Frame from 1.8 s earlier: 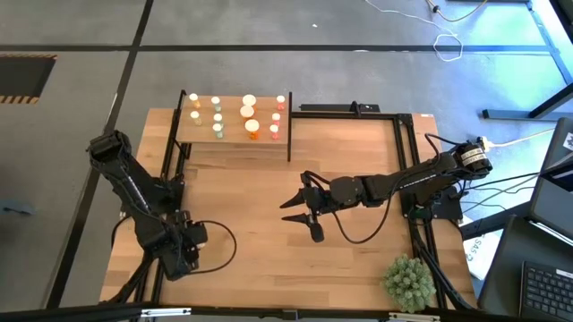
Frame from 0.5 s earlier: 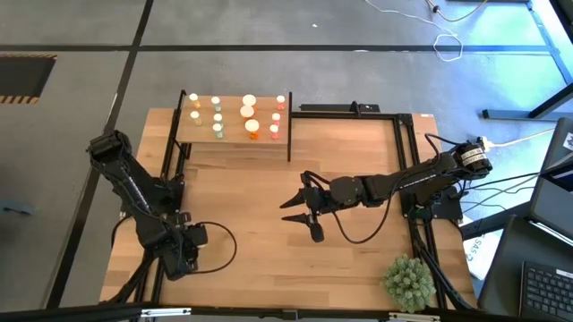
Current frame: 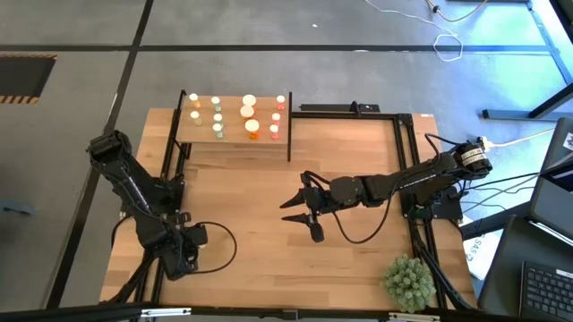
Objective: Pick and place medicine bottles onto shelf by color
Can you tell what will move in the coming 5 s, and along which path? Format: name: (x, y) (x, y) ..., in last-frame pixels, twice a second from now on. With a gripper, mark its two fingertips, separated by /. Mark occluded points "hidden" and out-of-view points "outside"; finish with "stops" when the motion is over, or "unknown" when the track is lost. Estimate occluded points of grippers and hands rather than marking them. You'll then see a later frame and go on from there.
small yellow bottle with white cap: (201, 248) (205, 251) (209, 245) (215, 228) hidden hidden hidden (200, 122) hidden hidden hidden
robot's left gripper: (198, 241)/(199, 247) (198, 246)/(199, 251) (207, 245)/(208, 251) (212, 227)/(215, 232) (208, 196)/(212, 200) (194, 158)/(200, 160) (190, 137)/(195, 139) (192, 130)/(197, 132) stops
robot's right gripper: (282, 219)/(280, 208) (282, 219)/(280, 208) (282, 219)/(280, 208) (281, 217)/(279, 206) (281, 200)/(283, 189) (282, 191)/(285, 181) stops

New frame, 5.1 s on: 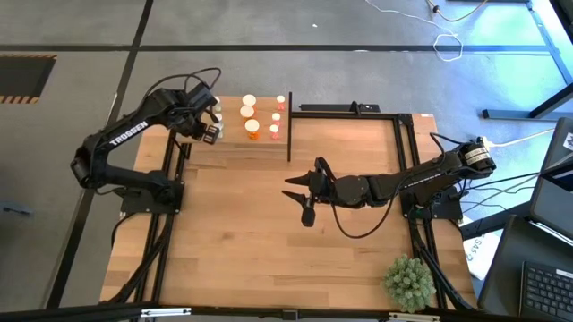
robot's left gripper: (194, 131)/(199, 133) (195, 132)/(200, 134) (194, 133)/(200, 135) (194, 132)/(201, 135) (194, 133)/(202, 136) (193, 132)/(200, 135) (188, 132)/(195, 135) (188, 130)/(196, 133) (191, 119)/(197, 123) (178, 126)/(178, 126) (158, 143)/(158, 143)
robot's right gripper: (282, 191)/(285, 181) (282, 191)/(285, 181) (282, 191)/(285, 181) (282, 191)/(285, 181) (282, 191)/(285, 181) (282, 191)/(285, 181) (282, 191)/(285, 181) (282, 191)/(285, 181) (282, 191)/(285, 181) (305, 179)/(305, 179) (343, 184)/(343, 183)

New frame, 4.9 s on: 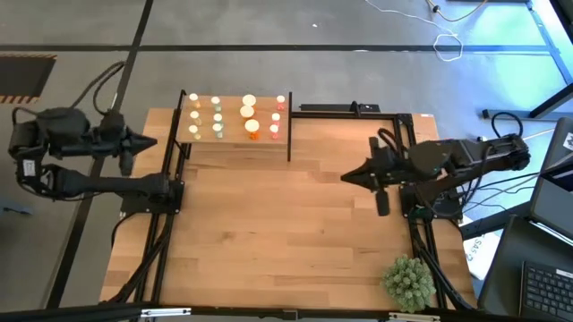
robot's left gripper: (160, 140)/(160, 140) (162, 152)/(162, 152) (191, 158)/(191, 158) (215, 161)/(215, 161) (228, 169)/(228, 169) stops
robot's right gripper: (339, 179)/(339, 179) (356, 196)/(356, 196) (384, 195)/(384, 195) (387, 198)/(387, 198) (385, 194)/(385, 194) (379, 193)/(379, 192) (366, 201)/(366, 201) stops

